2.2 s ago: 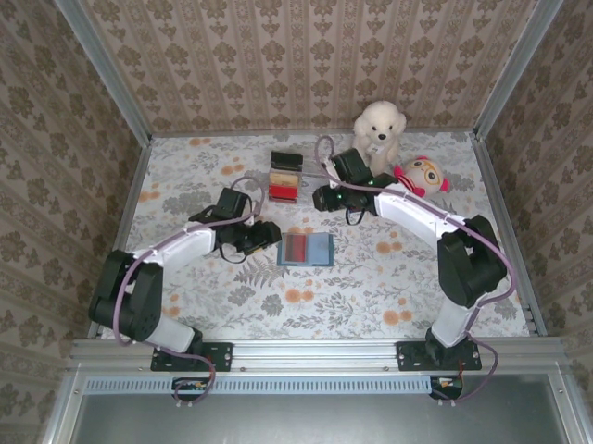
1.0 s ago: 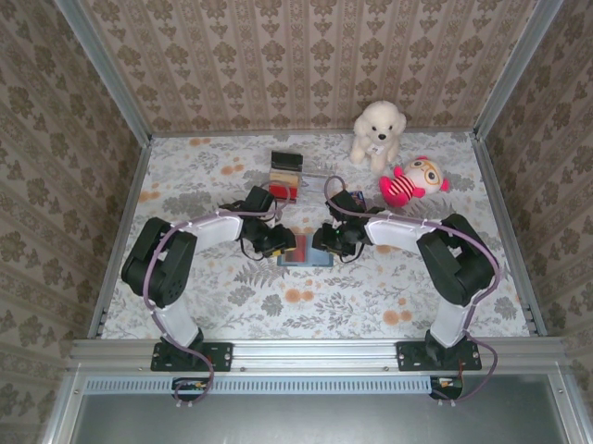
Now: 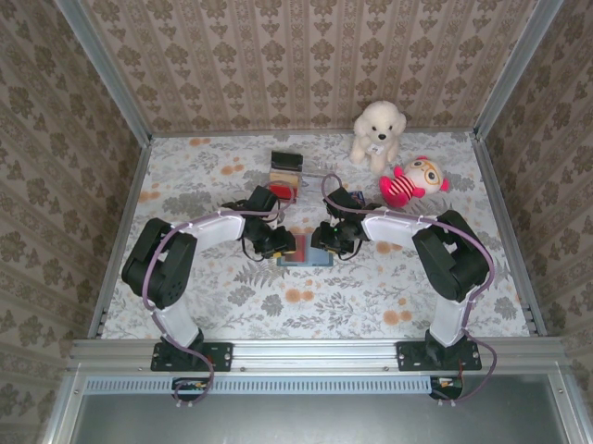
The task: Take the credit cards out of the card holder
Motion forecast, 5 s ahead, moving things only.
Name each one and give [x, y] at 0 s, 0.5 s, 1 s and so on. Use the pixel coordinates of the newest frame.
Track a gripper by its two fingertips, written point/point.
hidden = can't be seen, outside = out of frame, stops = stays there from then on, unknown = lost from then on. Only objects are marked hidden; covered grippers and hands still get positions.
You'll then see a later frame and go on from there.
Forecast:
red credit card: [295, 248] [295, 248] [295, 248] [299, 248] [307, 248] [315, 248] stops
robot's left gripper: [284, 254]/[293, 251] [282, 254]/[291, 252] [284, 255]/[291, 253] [287, 252]/[294, 250] [304, 247]/[311, 245] [310, 244]/[321, 241] [295, 243]/[301, 240] [300, 247]/[306, 244] [304, 248]/[309, 246] stops
robot's right gripper: [315, 247]/[326, 250] [315, 247]/[326, 250] [315, 247]/[326, 250] [315, 247]/[326, 250] [322, 234]/[335, 238] [336, 221]/[350, 227] [318, 242]/[324, 244] stops

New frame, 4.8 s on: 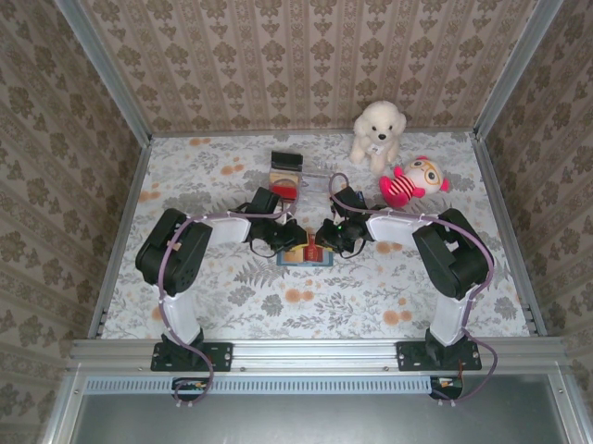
red credit card: [313, 247] [311, 246] [298, 224] [285, 202] [283, 191] [281, 189] [286, 196] [284, 185] [282, 186] stops
robot's left gripper: [306, 245]/[308, 244] [304, 243]/[304, 243] [285, 238]/[285, 238] [277, 201]/[277, 201] [274, 189]/[274, 189] [273, 188]/[273, 188] [254, 212]/[268, 196] [231, 226]/[253, 210] [221, 233]/[244, 217] [224, 234]/[247, 219] [227, 236]/[249, 220]
robot's right gripper: [317, 245]/[322, 247] [317, 245]/[322, 247] [314, 241]/[323, 245] [294, 203]/[305, 212] [290, 190]/[293, 197] [289, 191]/[289, 191] [294, 202]/[294, 202] [292, 181]/[292, 181] [288, 183]/[288, 183] [286, 191]/[286, 191] [286, 188]/[286, 188]

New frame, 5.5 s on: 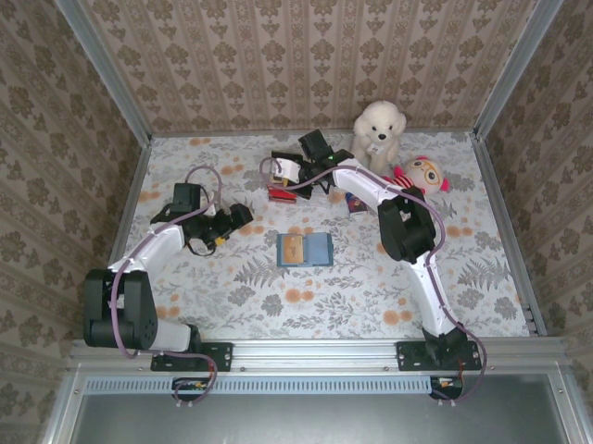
robot's left gripper: [228, 236]/[250, 220] [229, 236]/[251, 220] [235, 237]/[257, 223] [259, 248]/[283, 239] [274, 250]/[290, 243] [279, 248]/[288, 244] [280, 252]/[285, 250] stops
robot's right gripper: [286, 187]/[286, 187] [286, 192]/[287, 187] [288, 186]/[292, 178] [307, 208]/[320, 205] [303, 239]/[313, 242] [302, 247]/[308, 250] [300, 244]/[305, 246] [299, 246]/[303, 248] stops

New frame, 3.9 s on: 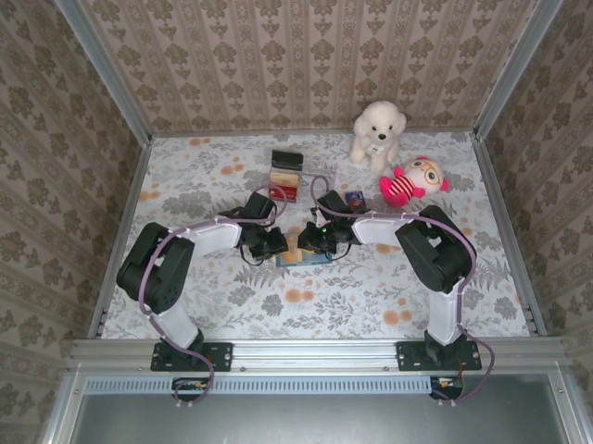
gold credit card: [291, 249] [291, 249] [291, 249] [293, 249] [304, 249] [312, 230] [311, 211] [309, 201] [312, 193] [315, 186] [312, 184]
robot's left gripper: [280, 253]/[284, 251] [280, 252]/[285, 250] [280, 253]/[283, 252] [279, 253]/[284, 251] [278, 252]/[285, 250] [277, 230]/[292, 222] [295, 209]/[305, 199] [307, 195]/[310, 190] [308, 182]/[308, 182] [312, 174]/[312, 174] [308, 175]/[308, 175]
robot's right gripper: [299, 248]/[301, 249] [301, 247]/[301, 247] [298, 249]/[302, 250] [301, 248]/[301, 248] [310, 249]/[310, 249] [320, 231]/[320, 231] [320, 211]/[320, 211] [317, 201]/[317, 201] [314, 192]/[316, 198] [310, 190]/[311, 195] [315, 188]/[315, 190]

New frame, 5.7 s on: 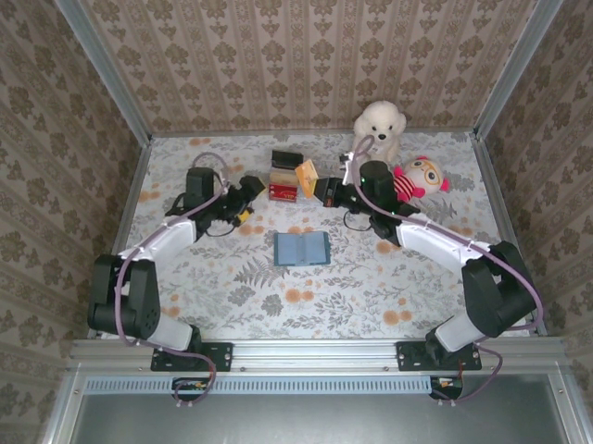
gold credit card: [308, 179] [288, 181] stops
robot's left gripper: [252, 209]/[265, 189] [217, 237]/[235, 215] [220, 237]/[237, 215] [221, 235]/[237, 212] [226, 238]/[243, 215] [229, 238]/[246, 215] [231, 239]/[247, 217] [233, 239]/[249, 217] [252, 239]/[271, 225] [269, 245]/[281, 238] [273, 250]/[282, 246]
robot's right gripper: [312, 185]/[312, 185] [295, 185]/[295, 185] [289, 180]/[289, 180] [289, 174]/[289, 174] [289, 177]/[289, 177] [291, 181]/[291, 180] [289, 179]/[290, 175] [287, 178]/[289, 172] [303, 170]/[309, 164] [319, 214]/[332, 213] [305, 241]/[317, 244]

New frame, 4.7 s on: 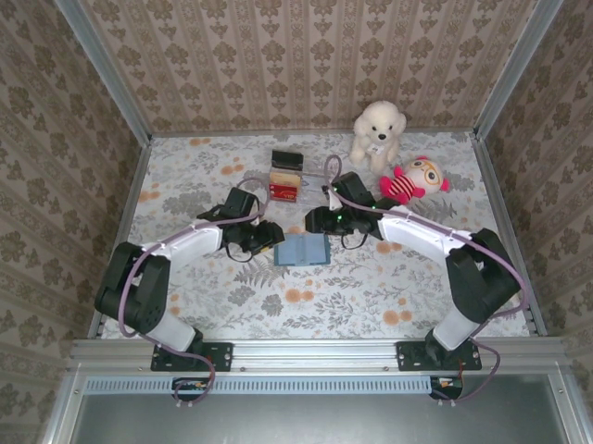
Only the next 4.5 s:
robot's left gripper: [272, 246]/[282, 240] [274, 252]/[281, 248] [281, 253]/[284, 251] [288, 249]/[290, 249] [291, 245]/[294, 243] [237, 203]/[258, 197] [174, 207]/[208, 198] [158, 222]/[191, 213] [174, 214]/[206, 212] [181, 212]/[213, 212]
robot's right gripper: [308, 225]/[321, 226] [307, 246]/[317, 249] [305, 247]/[316, 250] [305, 247]/[315, 250] [305, 243]/[316, 247] [325, 200]/[354, 200] [394, 186]/[433, 190] [411, 215]/[445, 219] [401, 202]/[435, 204] [395, 207]/[428, 206]

